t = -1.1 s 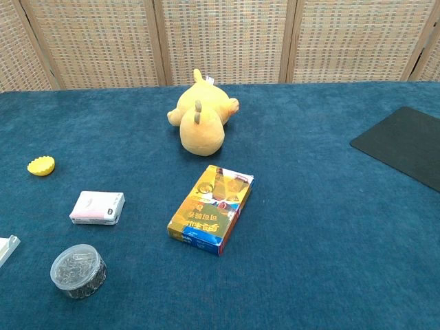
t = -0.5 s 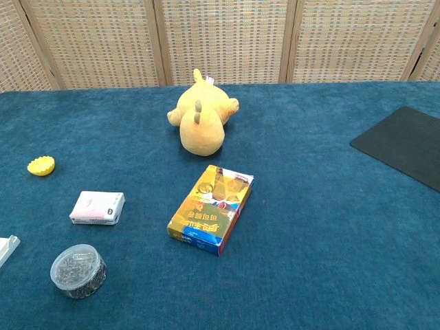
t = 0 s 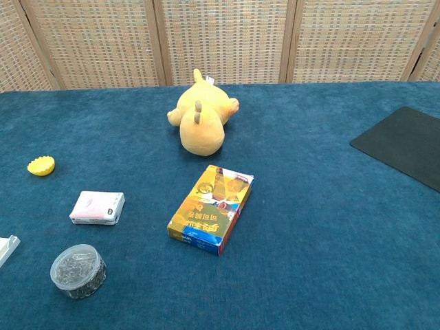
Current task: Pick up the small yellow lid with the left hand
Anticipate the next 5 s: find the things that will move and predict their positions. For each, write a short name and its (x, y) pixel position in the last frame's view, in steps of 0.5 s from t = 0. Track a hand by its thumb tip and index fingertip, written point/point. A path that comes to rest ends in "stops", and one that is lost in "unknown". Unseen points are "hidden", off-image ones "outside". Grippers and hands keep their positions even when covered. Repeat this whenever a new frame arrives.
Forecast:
small yellow scalloped lid: (41, 166) (41, 166) (41, 166) (41, 166) (41, 166) (41, 166) (42, 167) (50, 162) (73, 159) (96, 172) (109, 181)
left robot hand: outside (0, 136)/(10, 104) (14, 162)/(33, 130) (30, 175)/(45, 150) (30, 174)/(45, 149) (37, 177)/(51, 154) (38, 179)/(51, 159) (48, 171)/(60, 153) (70, 168)/(82, 149) (92, 182)/(107, 162) (100, 187)/(117, 166)

